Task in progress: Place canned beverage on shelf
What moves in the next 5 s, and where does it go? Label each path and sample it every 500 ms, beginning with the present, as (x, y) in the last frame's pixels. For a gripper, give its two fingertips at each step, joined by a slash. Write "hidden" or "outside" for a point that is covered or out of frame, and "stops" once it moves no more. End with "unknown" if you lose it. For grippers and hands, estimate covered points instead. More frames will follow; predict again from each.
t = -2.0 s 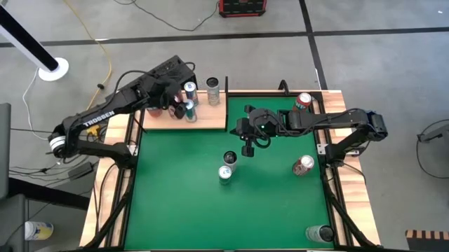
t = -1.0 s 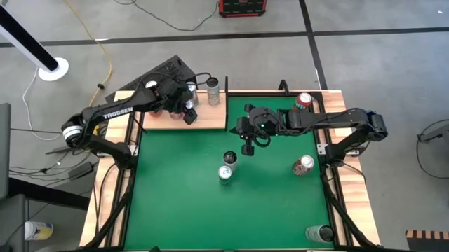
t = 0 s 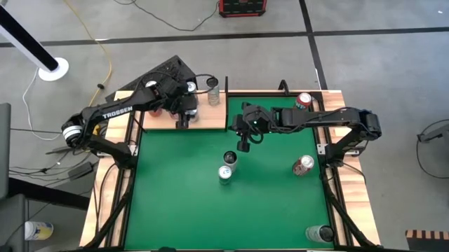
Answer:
robot's left gripper: (194, 104)/(195, 114) (193, 101)/(194, 112) (192, 99)/(193, 111) (195, 93)/(197, 106) (196, 113)/(195, 118) (193, 110)/(193, 110) (189, 105)/(189, 105) stops

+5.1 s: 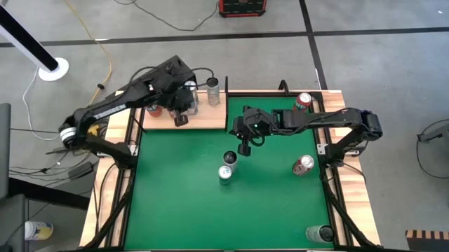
robot's left gripper: (191, 105)/(191, 105) (185, 134)/(185, 134) (182, 153)/(182, 153) (184, 158)/(184, 158) (184, 154)/(184, 154) (183, 155)/(183, 155) (181, 158)/(181, 158) stops
robot's right gripper: (229, 134)/(229, 133) (230, 152)/(230, 151) (228, 158)/(229, 146) (224, 158)/(228, 144) (223, 161)/(228, 147) (222, 162)/(228, 148) (219, 167)/(224, 152) (223, 162)/(230, 148) (227, 158)/(235, 146) (229, 157)/(239, 146) (223, 155)/(233, 145)

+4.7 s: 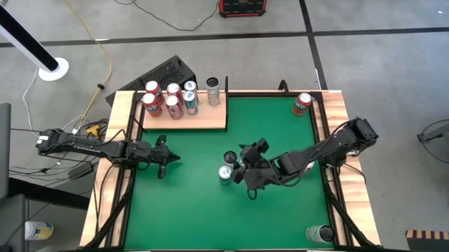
tall silver can with black lid: (230, 161) (230, 161) (230, 161) (230, 161) (229, 157) (216, 133) (215, 106) stops
robot's right gripper: (229, 156)/(239, 145) (220, 155)/(231, 145) (220, 157)/(231, 147) (221, 161)/(231, 151) (221, 156)/(230, 147) (204, 129)/(211, 118) (208, 103)/(212, 92) (205, 103)/(208, 93) (204, 107)/(208, 94) (204, 100)/(208, 85) (208, 116)/(210, 110)

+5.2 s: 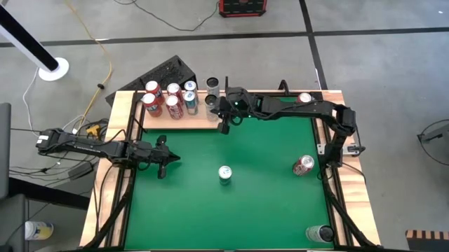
robot's right gripper: (211, 112)/(211, 111) (210, 111)/(210, 111) (210, 109)/(210, 109) (211, 104)/(211, 104) (210, 106)/(210, 106) (215, 125)/(215, 125) (228, 175)/(228, 175) (217, 174)/(221, 166) (218, 174)/(225, 158) (219, 176)/(226, 161) (218, 177)/(225, 163)

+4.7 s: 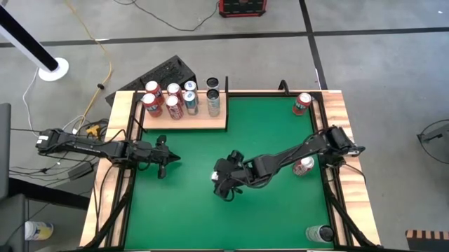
slim blue and silver can: (219, 178) (230, 172) (242, 166) (254, 159) (259, 157) (254, 156) (255, 155) (256, 150) (250, 147) (249, 150) (246, 146)
robot's right gripper: (215, 179)/(223, 164) (217, 174)/(225, 160) (236, 153)/(251, 146) (246, 160)/(261, 157) (247, 166)/(262, 167) (252, 170)/(264, 170) (247, 174)/(253, 163) (253, 162)/(262, 156) (248, 154)/(257, 149) stops

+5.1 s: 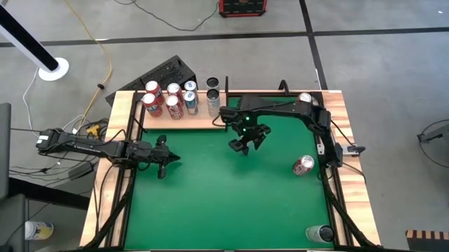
robot's right gripper: (247, 156)/(258, 150) (251, 151)/(259, 141) (243, 134)/(253, 125) (244, 130)/(253, 124) (240, 138)/(249, 131) (239, 139)/(248, 132) (233, 130)/(242, 124) (229, 166)/(234, 161) (284, 231)/(297, 229) (319, 235)/(335, 232) (318, 233)/(334, 229)

